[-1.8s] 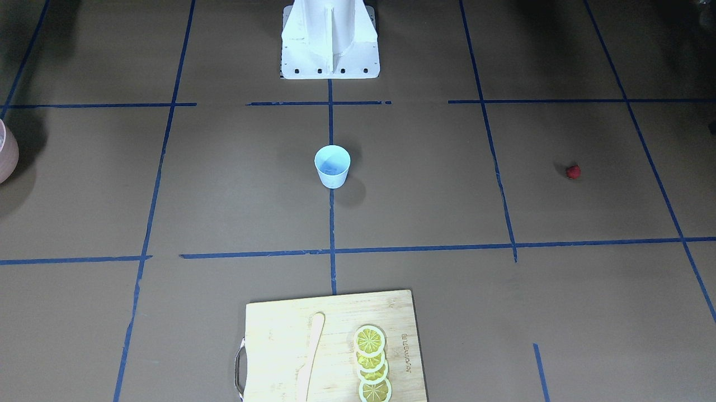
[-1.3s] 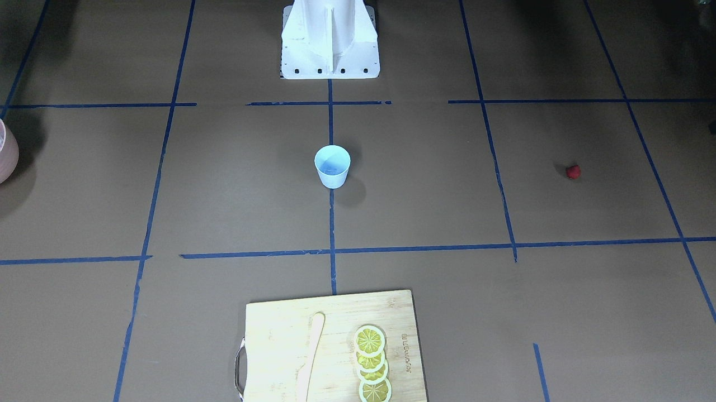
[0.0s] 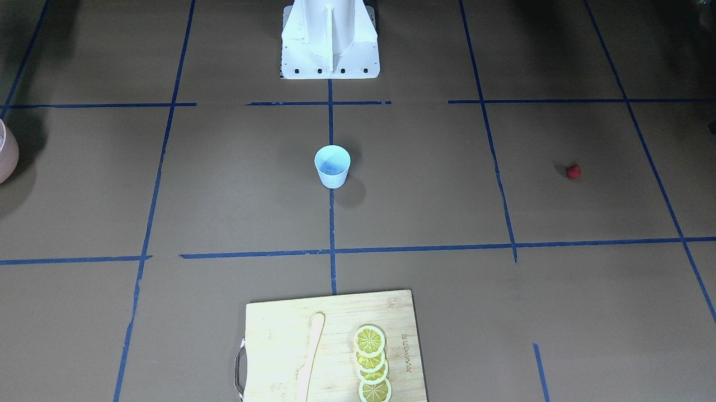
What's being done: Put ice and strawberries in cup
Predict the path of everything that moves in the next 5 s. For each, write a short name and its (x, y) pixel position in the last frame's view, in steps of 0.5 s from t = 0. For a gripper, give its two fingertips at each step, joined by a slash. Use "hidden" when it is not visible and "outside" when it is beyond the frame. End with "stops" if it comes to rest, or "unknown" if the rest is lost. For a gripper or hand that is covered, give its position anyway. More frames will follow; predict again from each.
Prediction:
clear ice cube: hidden hidden hidden (160, 162) (213, 163) (294, 165) (325, 164) (331, 164) stops
robot's left gripper: outside/(710, 132) outside/(710, 132) outside/(710, 133) outside/(711, 134) outside/(711, 134) outside/(711, 135) outside/(711, 135) outside/(711, 135) outside/(711, 135) outside/(708, 136) (705, 145)/(663, 142)
robot's right gripper: outside outside outside (123, 160)/(111, 162) (241, 161)/(229, 162) (309, 164)/(299, 165) (333, 162)/(324, 162) (338, 158)/(328, 158) (350, 154)/(320, 155) (351, 149)/(309, 151) (279, 142)/(231, 148)

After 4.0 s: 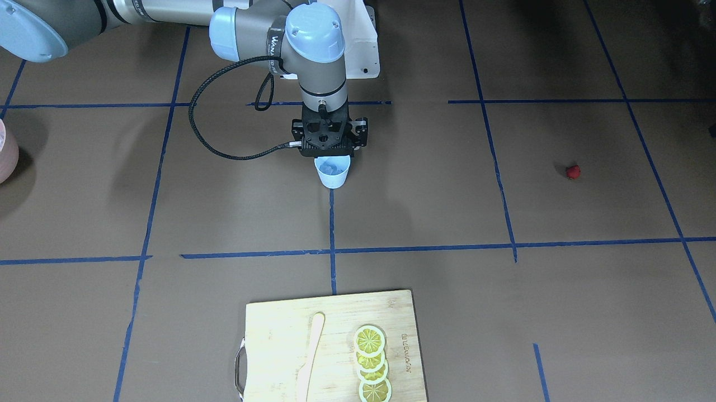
robot's left gripper: outside/(711, 135) outside/(704, 137) (702, 146)/(660, 143) (656, 152)/(617, 154) (614, 166)/(578, 169) (593, 173)/(559, 175) stops
robot's right gripper: (352, 154)/(318, 155) (349, 149)/(306, 151) (272, 142)/(223, 147) (204, 140)/(150, 149) (160, 141)/(104, 151) (143, 144)/(86, 154) stops

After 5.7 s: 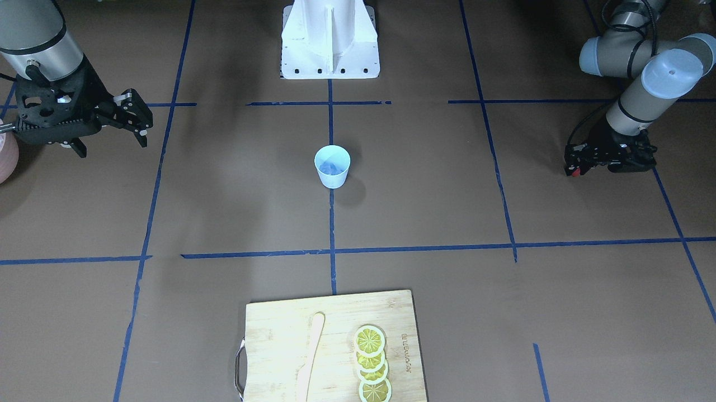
red strawberry: (576, 171) (577, 154) (577, 136) (544, 126) (475, 123) (417, 134) (369, 145) hidden hidden hidden (328, 170)
robot's left gripper: (578, 174)/(567, 174) (577, 154)/(566, 154) (580, 136)/(568, 136) (557, 129)/(544, 129) (489, 126)/(475, 127) (412, 134)/(398, 135) (375, 144)/(361, 145) (343, 144)/(330, 146) (338, 149)/(324, 151) (337, 152)/(324, 154) (347, 150)/(317, 155)
robot's right gripper: (142, 145)/(85, 156) (142, 145)/(86, 155) (139, 145)/(82, 155) (106, 147)/(48, 156) (71, 153)/(14, 162) (54, 158)/outside stops

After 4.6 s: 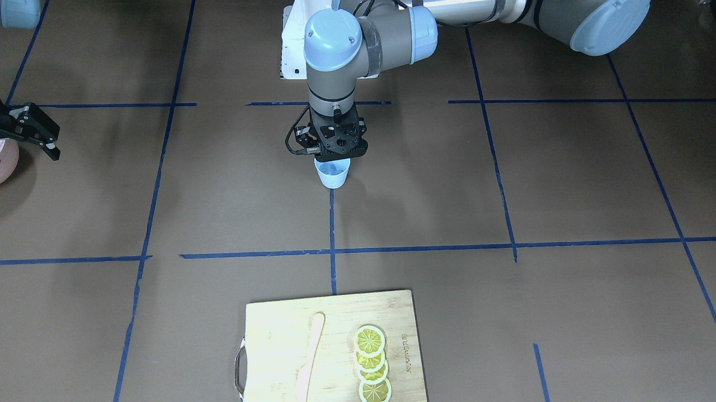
robot's left gripper: (337, 153)/(324, 155) (350, 149)/(314, 154) (389, 146)/(348, 149) (495, 136)/(449, 136) (610, 132)/(559, 129) outside/(679, 136) outside outside outside outside outside
robot's right gripper: (53, 160)/outside (53, 161)/outside (32, 164)/outside outside outside outside outside outside outside stops

